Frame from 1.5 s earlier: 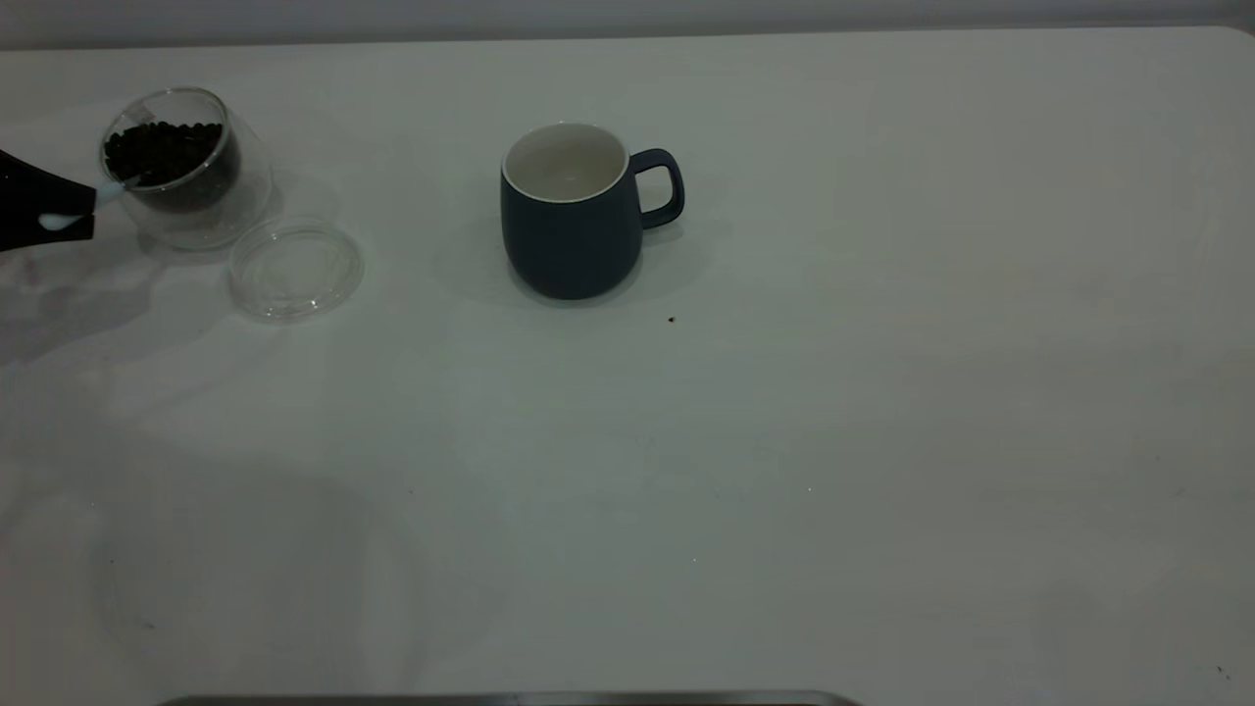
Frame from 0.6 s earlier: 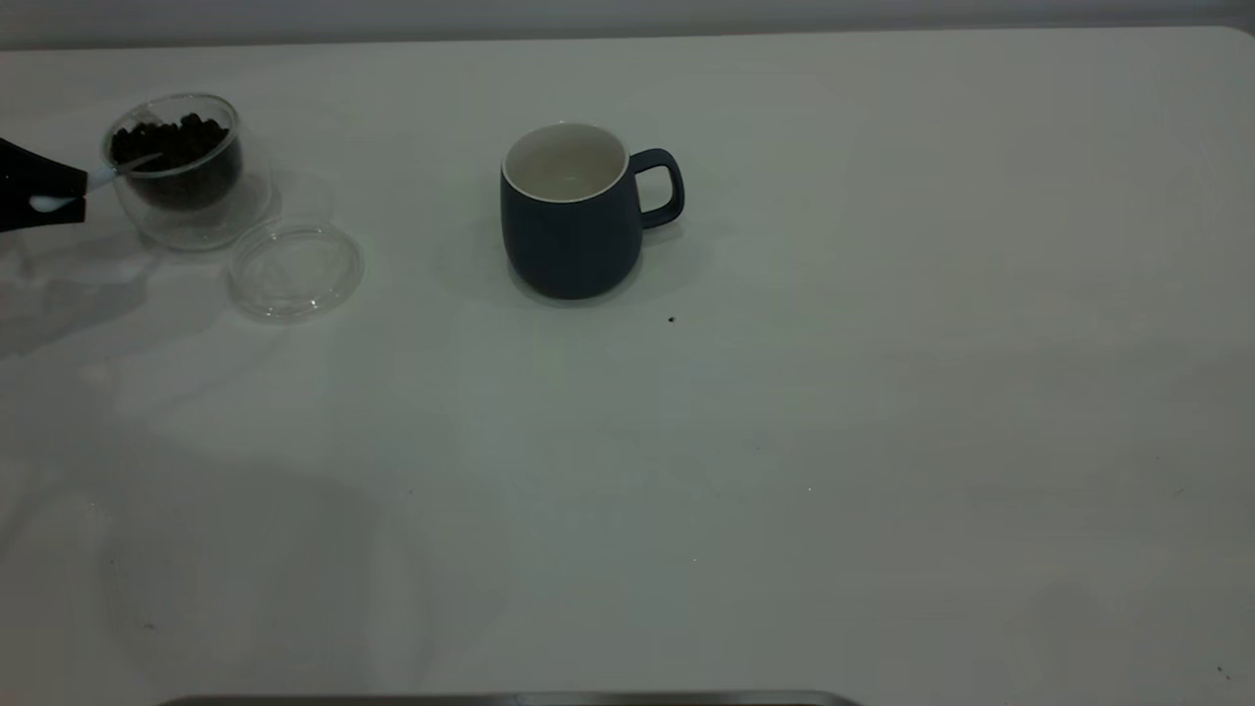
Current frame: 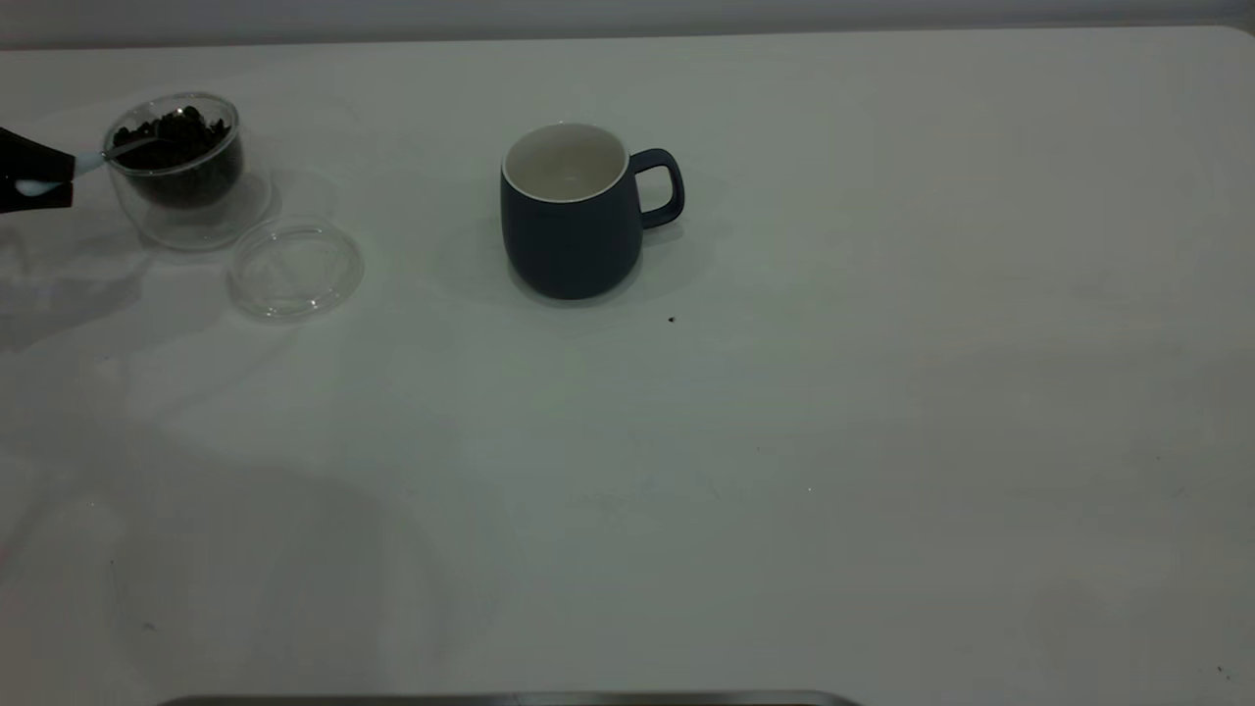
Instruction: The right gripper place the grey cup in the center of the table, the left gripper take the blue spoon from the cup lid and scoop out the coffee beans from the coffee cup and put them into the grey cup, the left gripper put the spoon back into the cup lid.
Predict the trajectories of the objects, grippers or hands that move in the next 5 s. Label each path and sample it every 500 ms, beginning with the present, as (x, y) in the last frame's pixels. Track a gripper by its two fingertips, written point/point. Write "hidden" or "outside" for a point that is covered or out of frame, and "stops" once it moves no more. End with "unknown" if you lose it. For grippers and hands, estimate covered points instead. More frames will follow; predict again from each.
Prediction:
blue-handled spoon: (100, 159) (97, 154) (94, 149) (90, 143) (80, 124) (184, 113) (307, 106) (394, 106) (440, 108) (467, 121) (462, 146)
robot's left gripper: (102, 207)/(103, 190) (97, 200)/(98, 183) (83, 197)/(85, 180) (74, 196)/(76, 178) (62, 176)/(64, 158) (146, 160)/(149, 143) (287, 157)/(292, 141) (376, 158)/(381, 142) (423, 158)/(429, 142) (443, 169)/(450, 154) (435, 191)/(441, 177)

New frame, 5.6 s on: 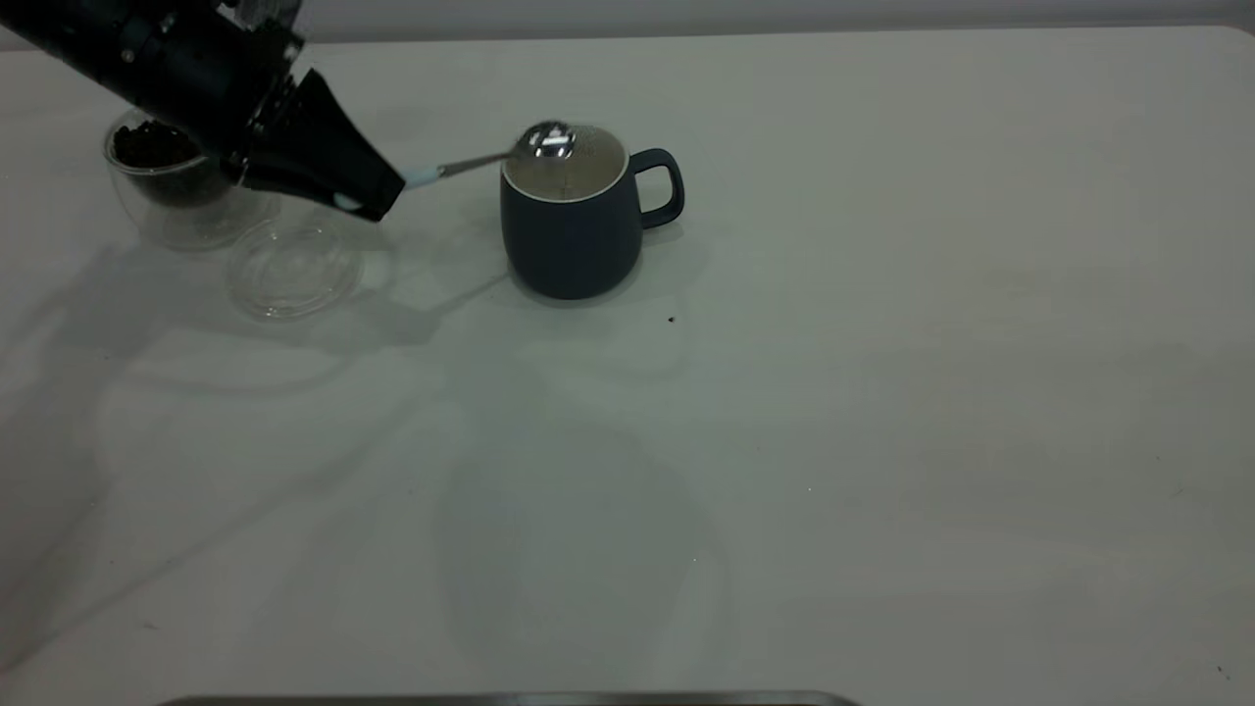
blue-handled spoon: (455, 169) hidden hidden (71, 25) (137, 179) (184, 257) (226, 281) (259, 278) stops
robot's left gripper: (423, 217)/(430, 210) (430, 147)/(435, 138) outside outside (96, 265)/(106, 251) (144, 312)/(154, 299) (218, 320)/(225, 306) (251, 340)/(257, 325) (243, 341)/(249, 321) (180, 325)/(189, 271) outside

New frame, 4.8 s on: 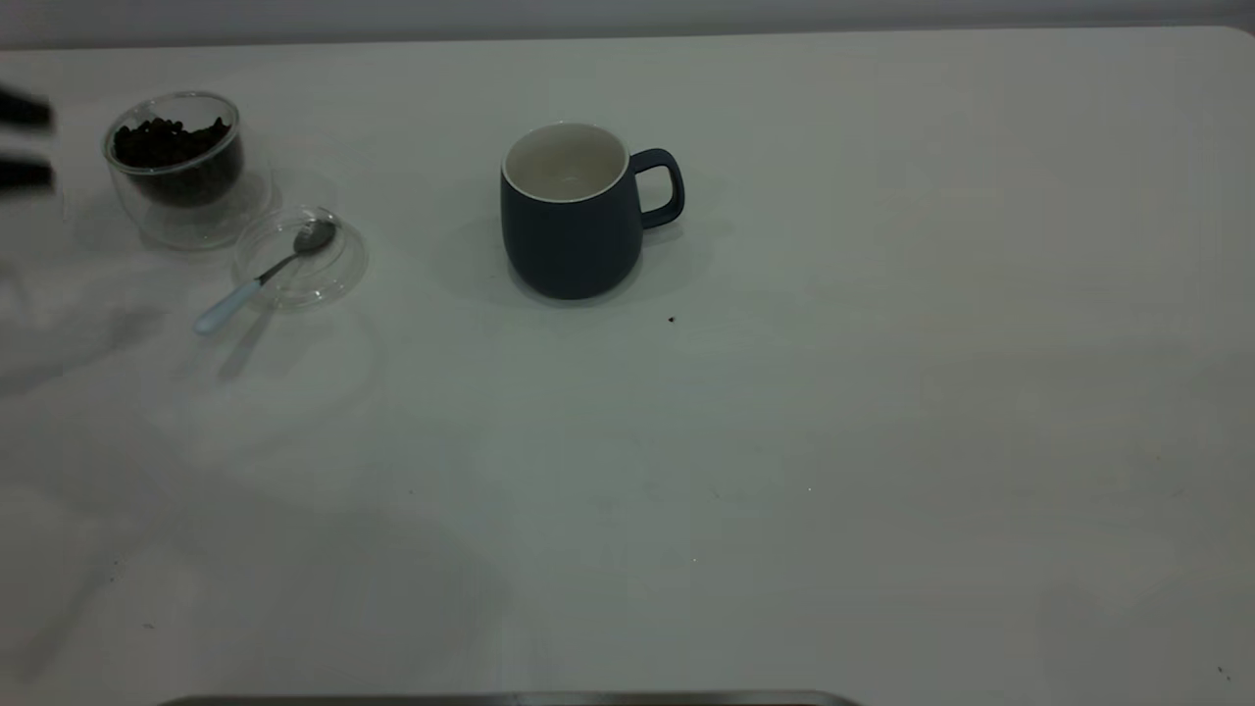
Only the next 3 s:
robot's left gripper: (82, 191)/(82, 129) outside outside outside outside outside outside

